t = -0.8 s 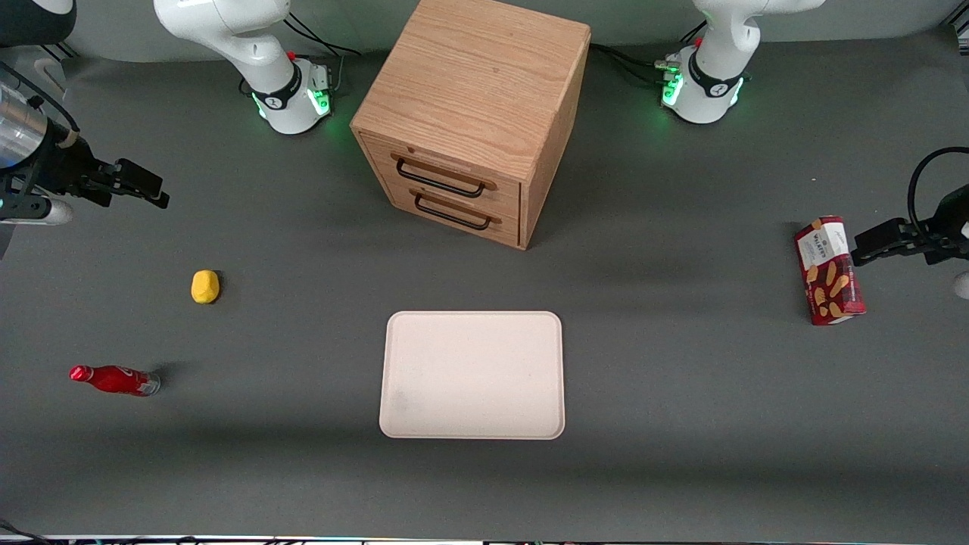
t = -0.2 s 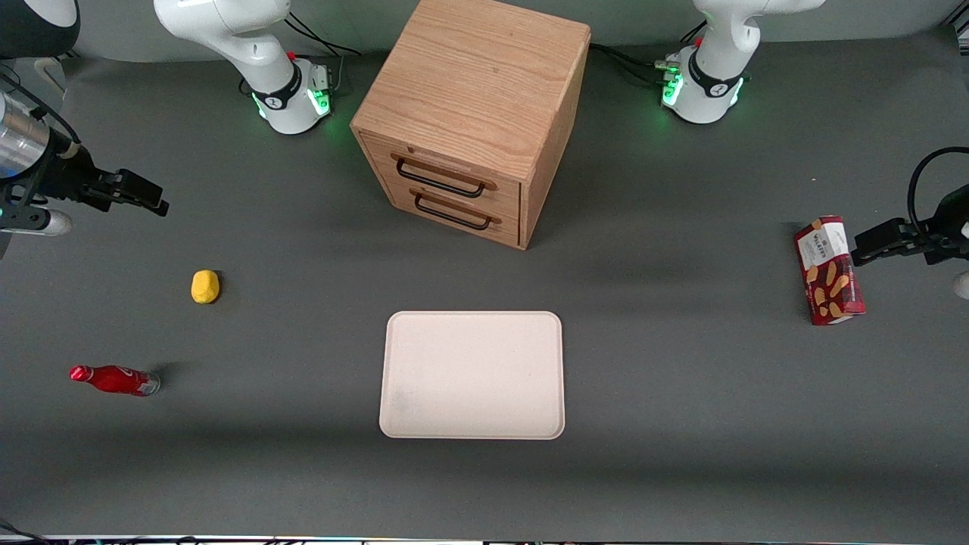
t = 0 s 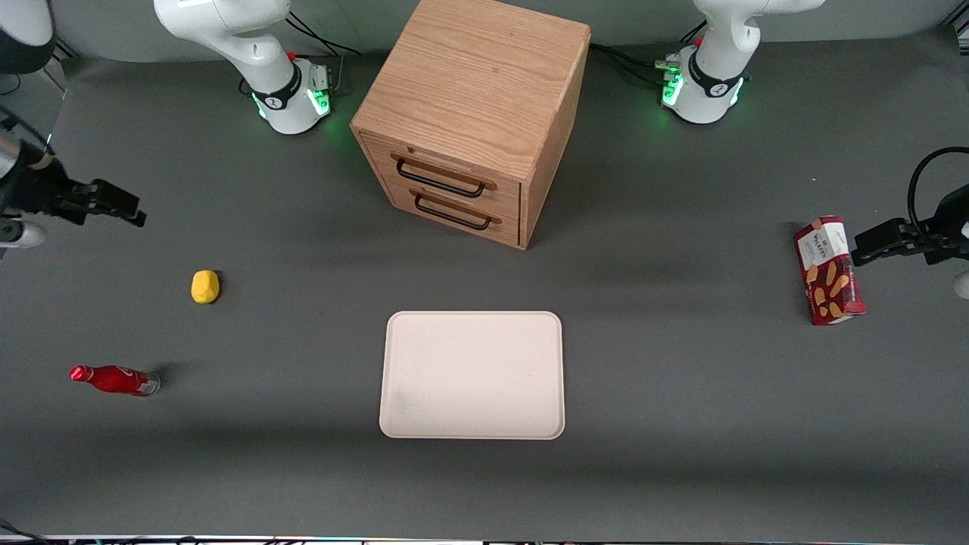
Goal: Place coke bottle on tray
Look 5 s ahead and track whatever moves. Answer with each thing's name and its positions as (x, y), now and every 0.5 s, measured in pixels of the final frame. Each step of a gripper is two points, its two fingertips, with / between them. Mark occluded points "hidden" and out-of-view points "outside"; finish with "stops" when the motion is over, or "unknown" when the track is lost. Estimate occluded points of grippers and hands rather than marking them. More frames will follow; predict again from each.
red coke bottle: (118, 380) (118, 380) (118, 380) (118, 380) (118, 380) (118, 380) (121, 378) (117, 371) (106, 350) (129, 330) (248, 330)
gripper: (87, 221)/(142, 222) (32, 279)/(91, 273) (10, 330)/(63, 317) (35, 372)/(85, 359) (66, 388)/(111, 377) (69, 387)/(112, 378) (92, 381)/(107, 378) (90, 376)/(106, 372) (44, 352)/(63, 347) (65, 329)/(86, 324) (207, 330)/(228, 328)

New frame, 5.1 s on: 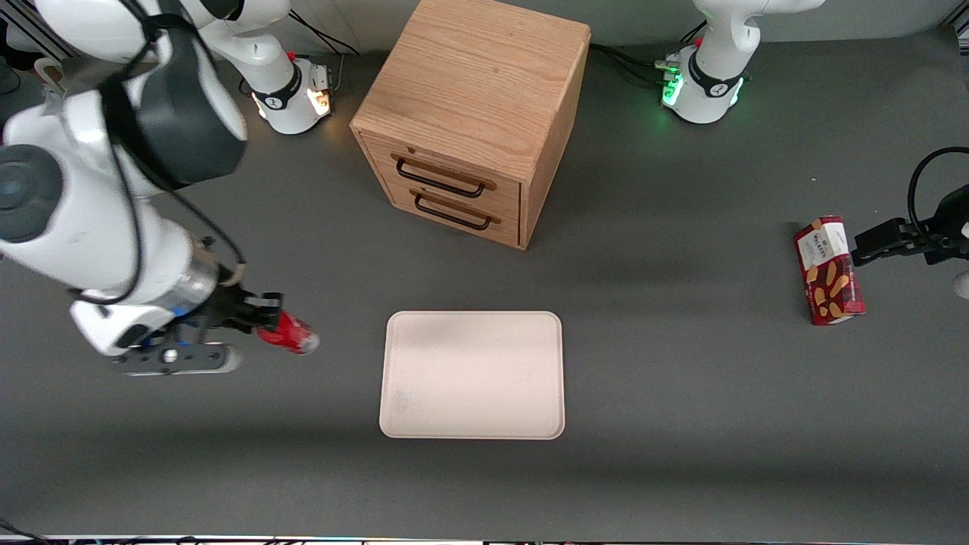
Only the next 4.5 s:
red coke bottle: (282, 330) (319, 354) (356, 377) (392, 400) stops
gripper: (252, 327)/(273, 327) (311, 362)/(331, 361) (360, 396)/(378, 395) (367, 399)/(384, 398) (373, 400)/(392, 400) (362, 408)/(407, 408) (347, 412)/(393, 412) (238, 352)/(291, 359) (153, 239)/(204, 247) (118, 218)/(170, 222)

